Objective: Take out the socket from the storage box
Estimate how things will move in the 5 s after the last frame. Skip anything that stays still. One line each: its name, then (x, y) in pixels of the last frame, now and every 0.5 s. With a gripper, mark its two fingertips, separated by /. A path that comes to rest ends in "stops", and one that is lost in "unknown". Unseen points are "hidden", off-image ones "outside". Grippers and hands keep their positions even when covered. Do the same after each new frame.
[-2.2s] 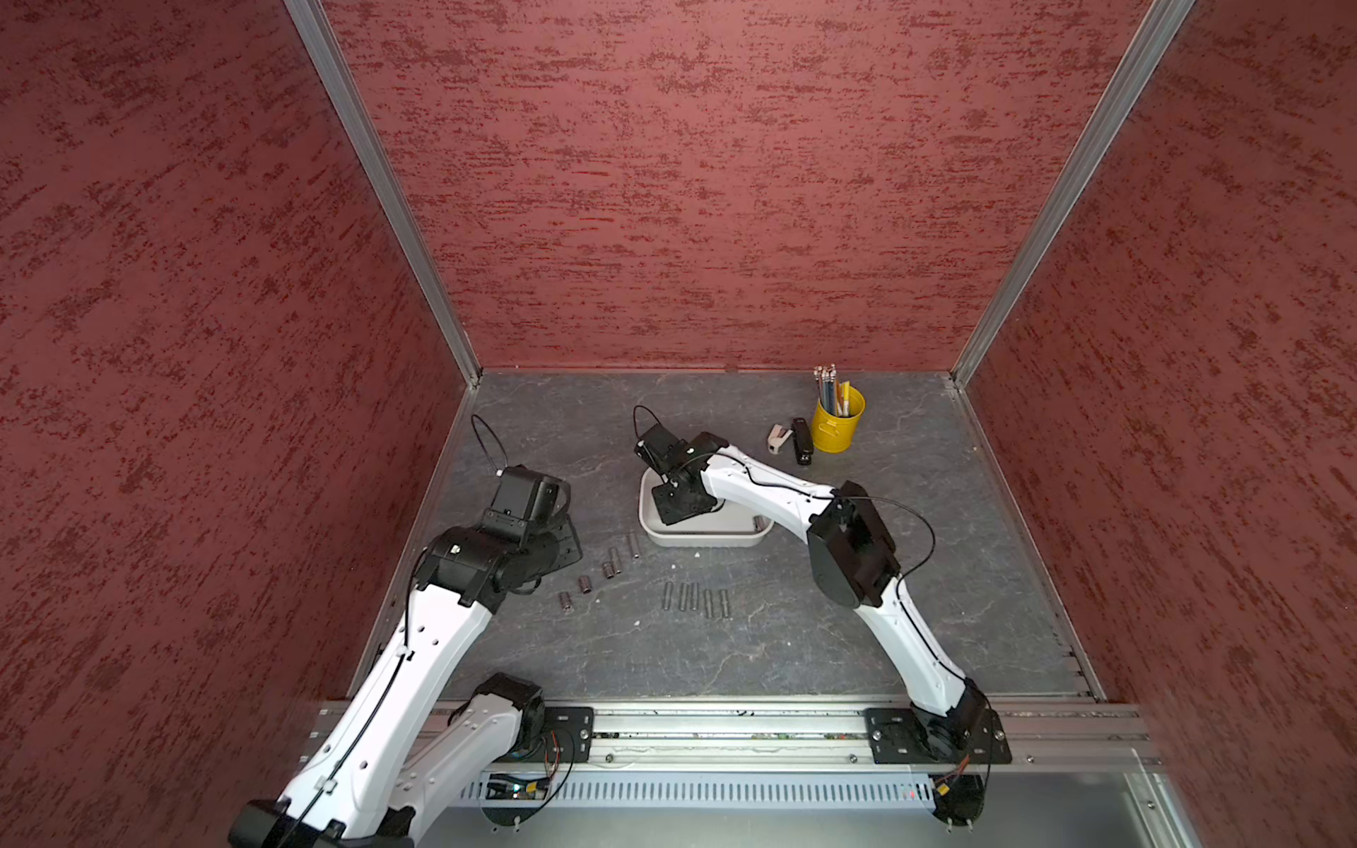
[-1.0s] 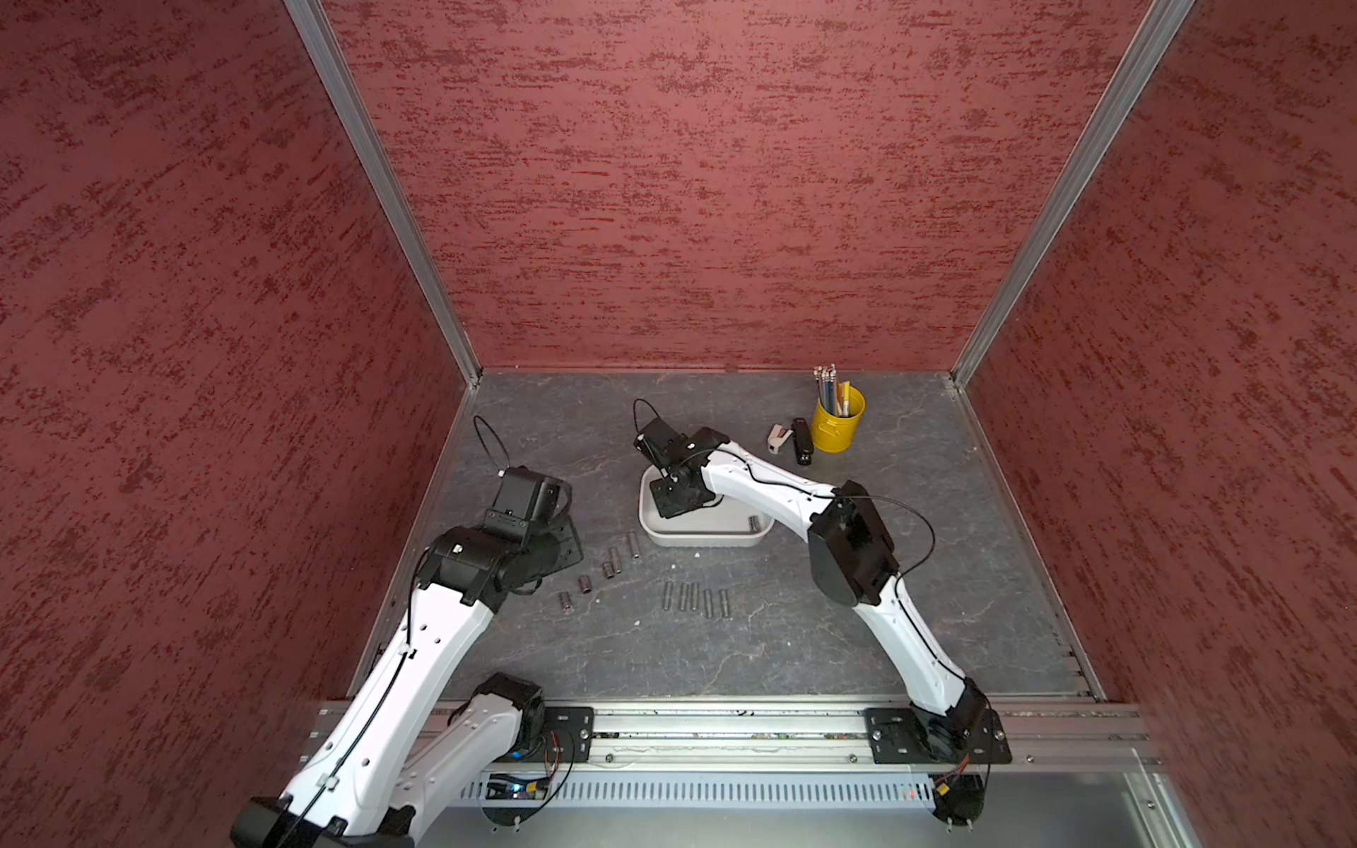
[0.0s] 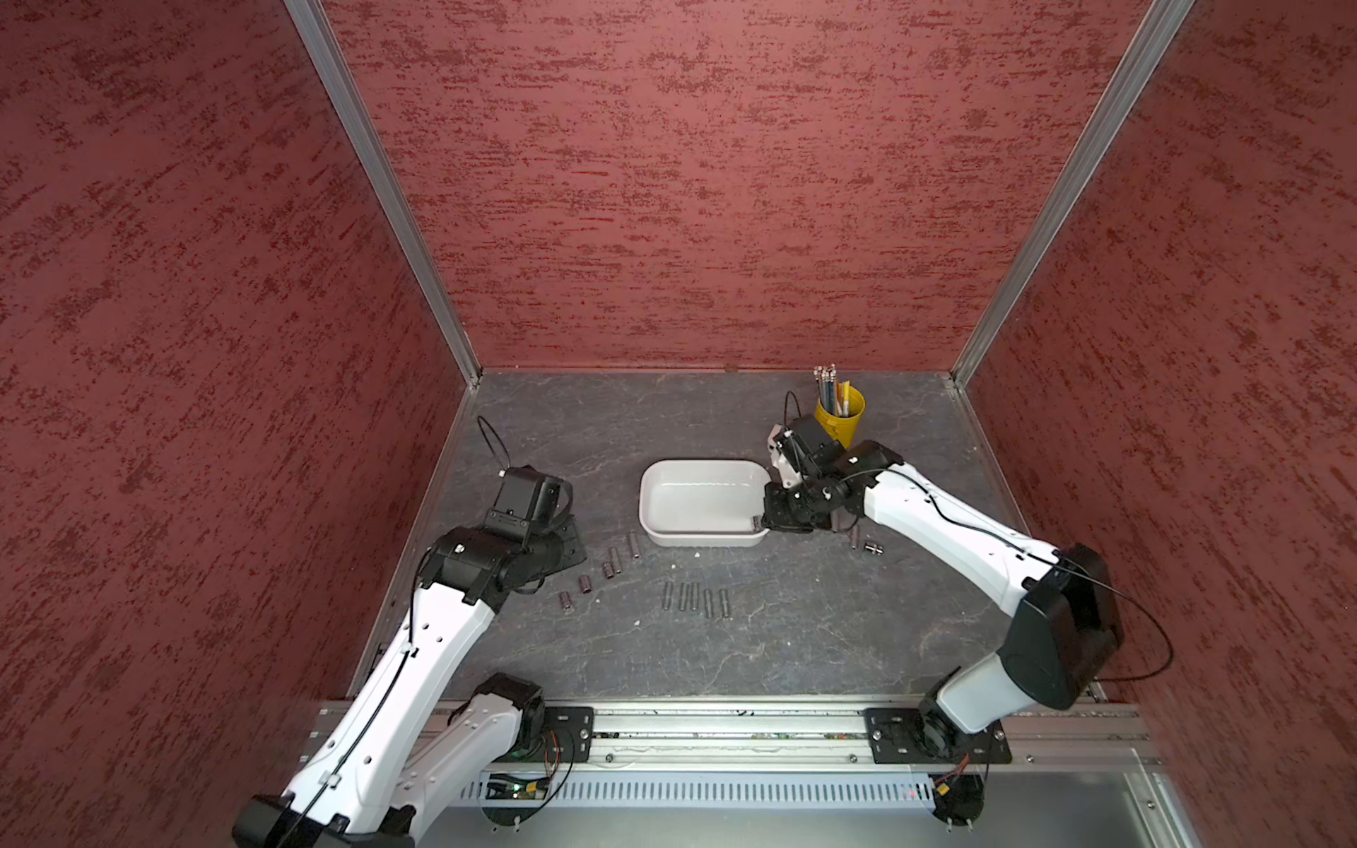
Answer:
robot's right gripper: (764, 523)/(771, 524) (844, 561)/(852, 563) (890, 557)/(897, 561) (888, 567)/(895, 570) (884, 571)/(895, 576) (882, 569)/(895, 576) (877, 570)/(891, 577) (876, 567)/(892, 575) (875, 567)/(893, 576) (876, 562)/(894, 572) (847, 519)/(866, 525)

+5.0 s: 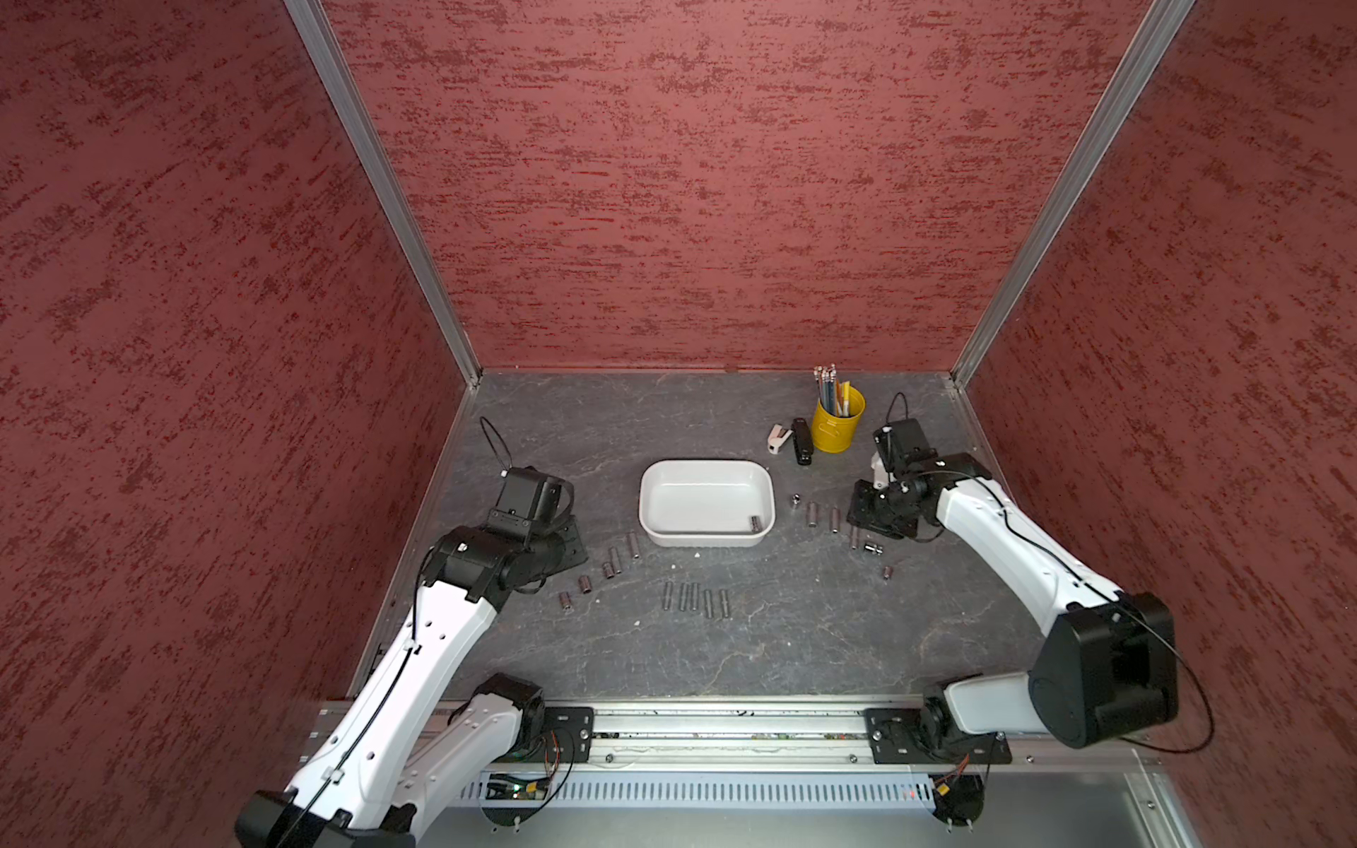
short metal socket: (753, 522) (753, 522) (753, 522) (754, 522) (755, 522) (757, 522) (756, 523) (751, 523) (716, 509) (699, 503) (697, 494)
robot's right gripper: (847, 519)/(866, 525) (761, 490)/(782, 491) (746, 496)/(765, 495) (746, 493)/(763, 492) (762, 476)/(781, 474) (766, 495)/(782, 494) (768, 502)/(771, 502) stops

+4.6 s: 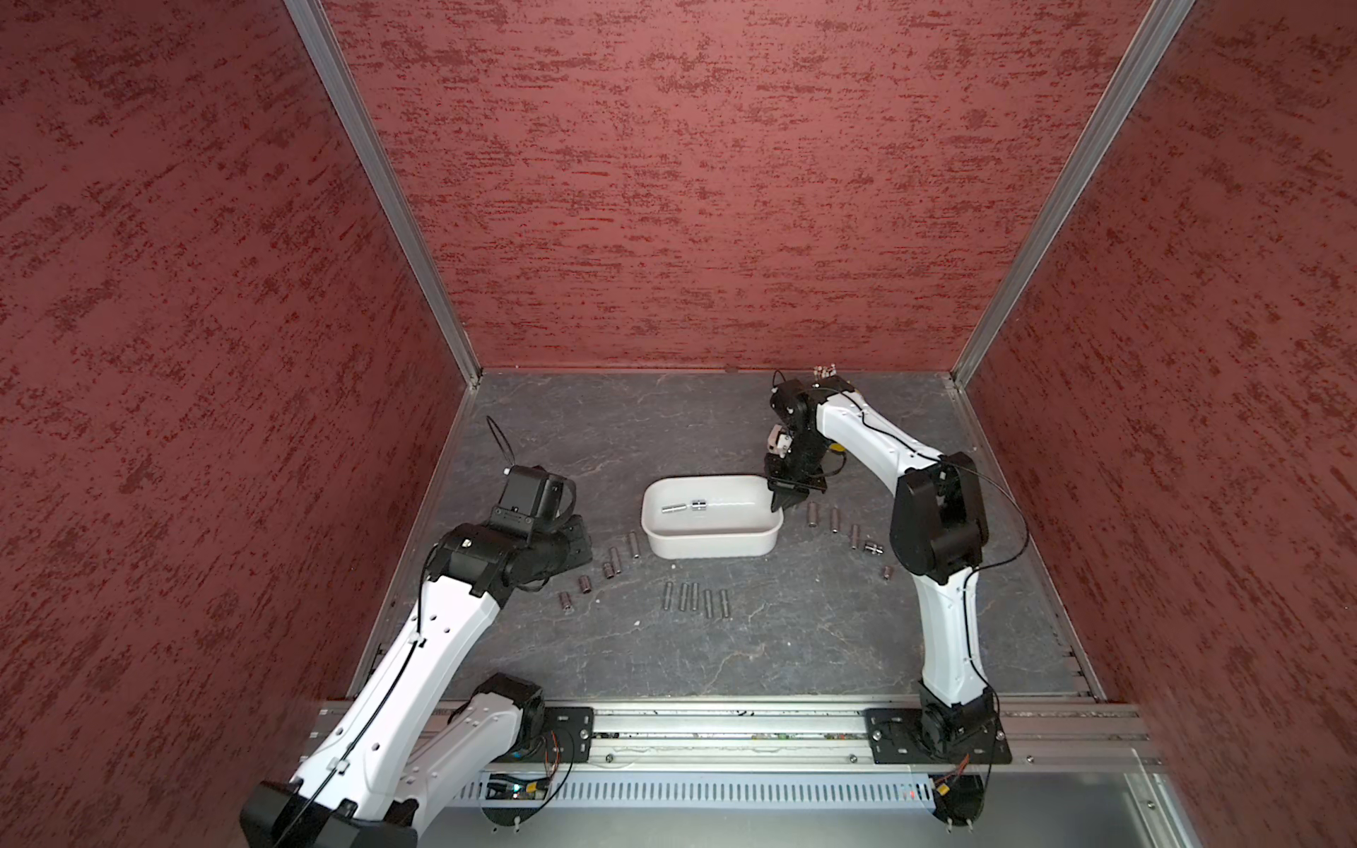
robot's left gripper: (567, 549)/(589, 541) (568, 550)/(589, 542) (569, 550)/(590, 543) (572, 551)/(594, 544) (673, 498)/(697, 504) (694, 488)/(719, 493) (690, 490)/(714, 492) (690, 487)/(711, 488) (694, 487)/(707, 488) (692, 477)/(705, 477) (587, 548)/(602, 544)
robot's right gripper: (776, 509)/(779, 509) (776, 500)/(778, 501) (772, 504)/(778, 505) (770, 493)/(786, 495) (791, 487)/(809, 489) (803, 519)/(823, 522) stops

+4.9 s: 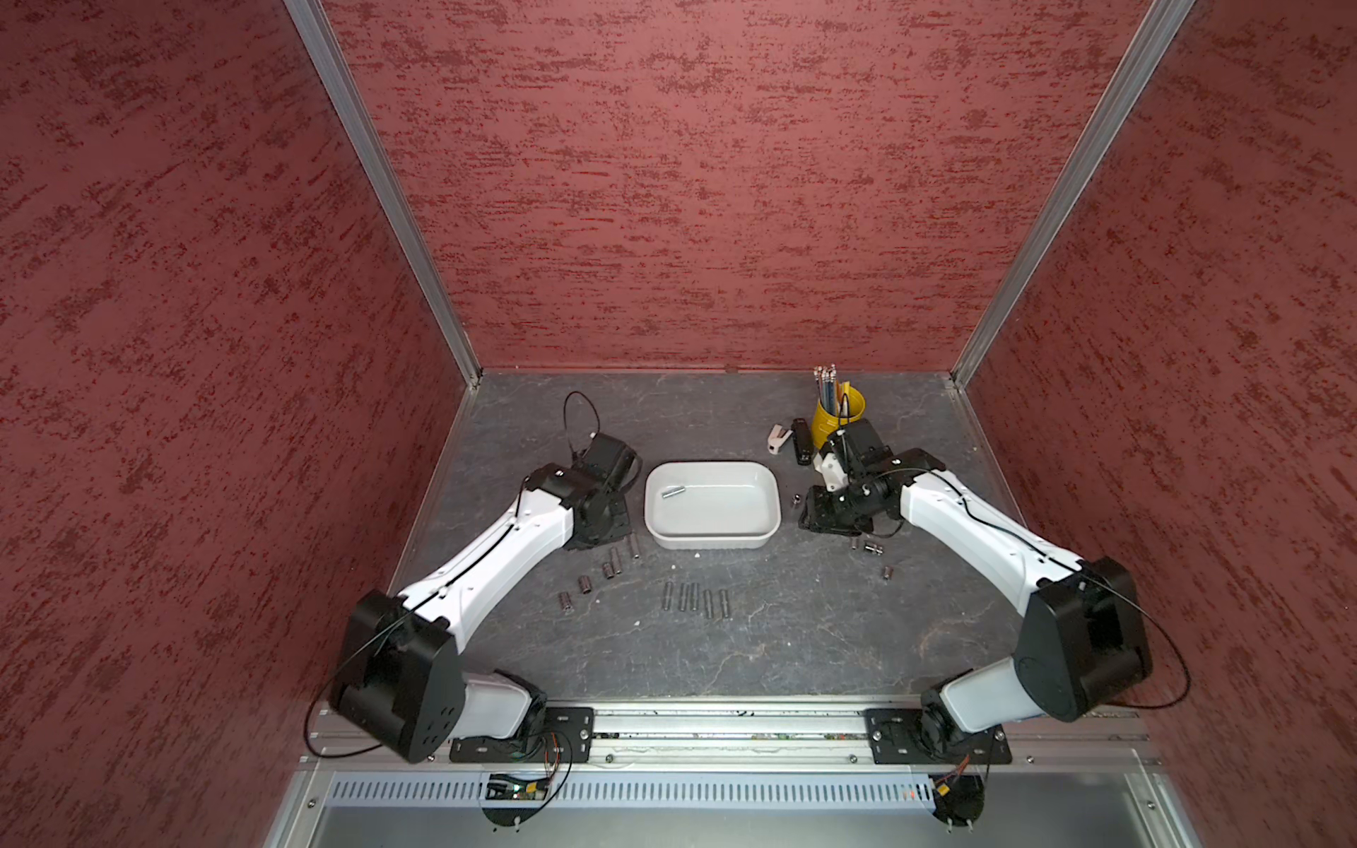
robot's left gripper: (598, 533)/(612, 530) (546, 603)/(560, 595) (530, 620)/(543, 609) (539, 616)/(552, 603) (538, 611)/(555, 595) (542, 572)/(561, 556) (566, 537)/(587, 525) stops
robot's right gripper: (800, 524)/(818, 527) (797, 523)/(815, 525) (796, 521)/(814, 523) (796, 524)/(815, 526) (796, 525)/(814, 527) (760, 507)/(776, 505) (678, 501)/(688, 488) (667, 498)/(675, 486) (671, 501)/(677, 490) (676, 497)/(679, 494) (698, 473)/(703, 472)

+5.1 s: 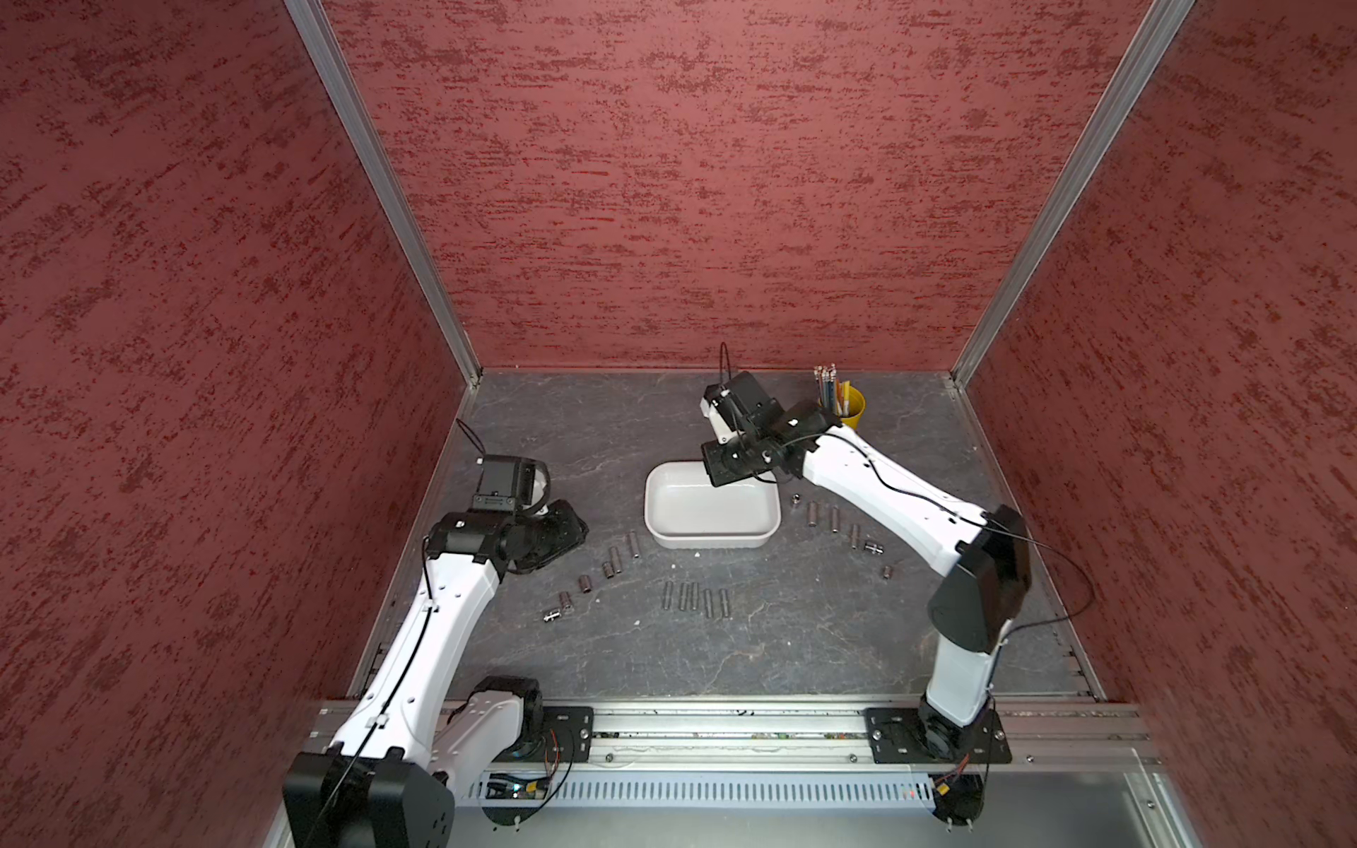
robot's left gripper: (566, 541)/(587, 529) (566, 540)/(586, 529) (566, 540)/(586, 529) (566, 540)/(586, 529) (564, 541)/(585, 528) (562, 541)/(585, 528) (526, 514)/(575, 490) (528, 499)/(582, 494) (516, 479)/(566, 471) (525, 473)/(574, 468) (525, 473)/(575, 468)
robot's right gripper: (710, 469)/(715, 468) (772, 558)/(777, 558) (745, 596)/(750, 596) (741, 604)/(746, 604) (735, 604)/(747, 604) (736, 596)/(756, 595) (753, 495)/(800, 486) (856, 481)/(911, 484) (880, 484)/(932, 493) (871, 473)/(921, 478) (871, 473)/(921, 478)

